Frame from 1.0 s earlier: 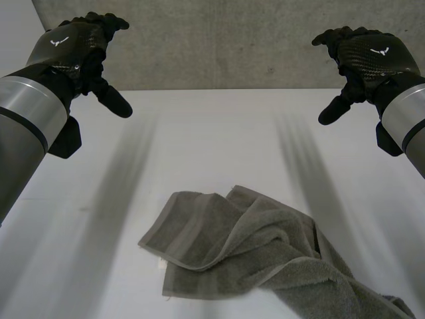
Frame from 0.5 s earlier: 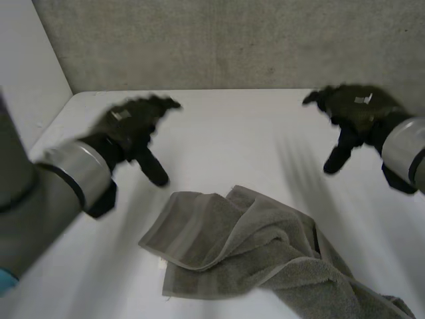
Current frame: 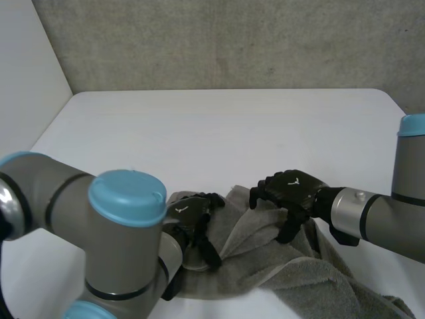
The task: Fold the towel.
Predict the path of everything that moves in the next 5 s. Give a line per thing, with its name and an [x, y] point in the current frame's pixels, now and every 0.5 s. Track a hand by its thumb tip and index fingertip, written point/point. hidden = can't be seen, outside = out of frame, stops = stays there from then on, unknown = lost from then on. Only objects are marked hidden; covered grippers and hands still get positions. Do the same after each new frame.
gray towel: [274, 254] [242, 178] [211, 103] [183, 163] [153, 173] [172, 65] [215, 182] [231, 227] [229, 235] [218, 211] [205, 181]
left hand: [216, 264]/[223, 204] [205, 146]/[211, 110] [193, 28]/[198, 16] [161, 169]/[171, 141] [126, 159]/[140, 133] [94, 61]/[106, 37] [131, 176]/[140, 152] [136, 228]/[146, 205] [133, 238]/[143, 216] [134, 229]/[143, 209] [136, 217]/[143, 197]
right hand: [282, 240]/[252, 206] [284, 150]/[267, 114] [286, 60]/[282, 21] [276, 195]/[258, 154] [218, 190]/[189, 146] [275, 55]/[264, 33] [285, 198]/[265, 180] [279, 200]/[254, 164] [269, 218]/[238, 190] [279, 208]/[257, 189] [294, 186]/[285, 174]

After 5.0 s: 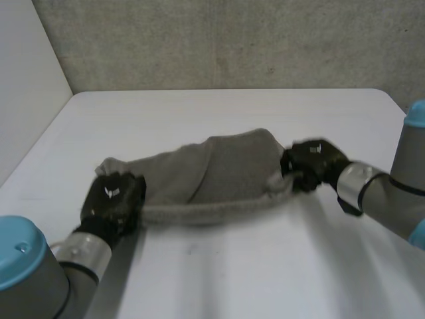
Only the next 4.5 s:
gray towel: [205, 181] [211, 190] [213, 191] [213, 188] [213, 176] [217, 172] [220, 169] [221, 170] [217, 177] [213, 185]
left hand: [136, 217]/[143, 197] [135, 230]/[145, 209] [136, 225]/[146, 205] [135, 223]/[144, 203] [131, 207]/[138, 185] [133, 203]/[140, 182] [134, 200]/[142, 179] [127, 206]/[137, 181] [106, 226]/[121, 190] [85, 246]/[105, 199]
right hand: [294, 186]/[285, 174] [321, 218]/[292, 178] [301, 207]/[267, 171] [318, 205]/[297, 176] [308, 166]/[309, 129] [315, 171]/[311, 144] [322, 175]/[313, 159] [330, 180]/[319, 169] [340, 184]/[328, 173] [349, 188]/[338, 177]

